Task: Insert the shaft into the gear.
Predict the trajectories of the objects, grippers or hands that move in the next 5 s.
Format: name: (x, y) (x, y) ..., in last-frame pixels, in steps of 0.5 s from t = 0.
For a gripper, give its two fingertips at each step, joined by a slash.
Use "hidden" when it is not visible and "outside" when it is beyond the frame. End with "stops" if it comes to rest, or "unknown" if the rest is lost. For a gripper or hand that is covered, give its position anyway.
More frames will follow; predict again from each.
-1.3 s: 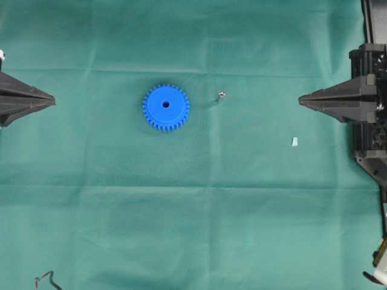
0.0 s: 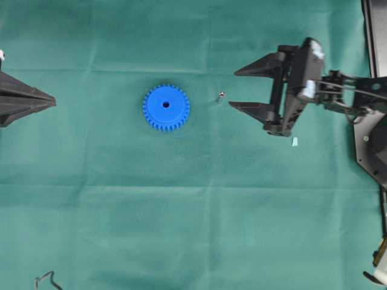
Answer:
small metal shaft: (221, 97) (221, 97) (221, 96) (221, 94) (220, 90) (206, 89) (182, 91) (167, 94) (166, 96) (165, 98) (166, 102)
robot's right gripper: (230, 106)/(238, 74) (220, 108)/(230, 80) (220, 101)/(225, 88) (222, 99)/(224, 93) (222, 93)/(224, 87) (206, 96)/(208, 89) (170, 97)/(172, 91) (168, 103)/(170, 97) (167, 106)/(168, 99) (167, 106)/(168, 100) (168, 111)/(170, 105)

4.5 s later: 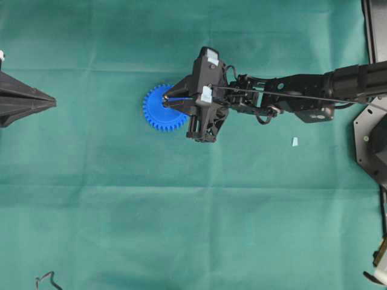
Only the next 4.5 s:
robot's right gripper: (167, 107)/(169, 100) (168, 111)/(170, 105) (167, 116)/(171, 99) (161, 112)/(170, 76) (197, 101)/(204, 60) (249, 103)/(255, 61) (258, 105)/(263, 64) stops

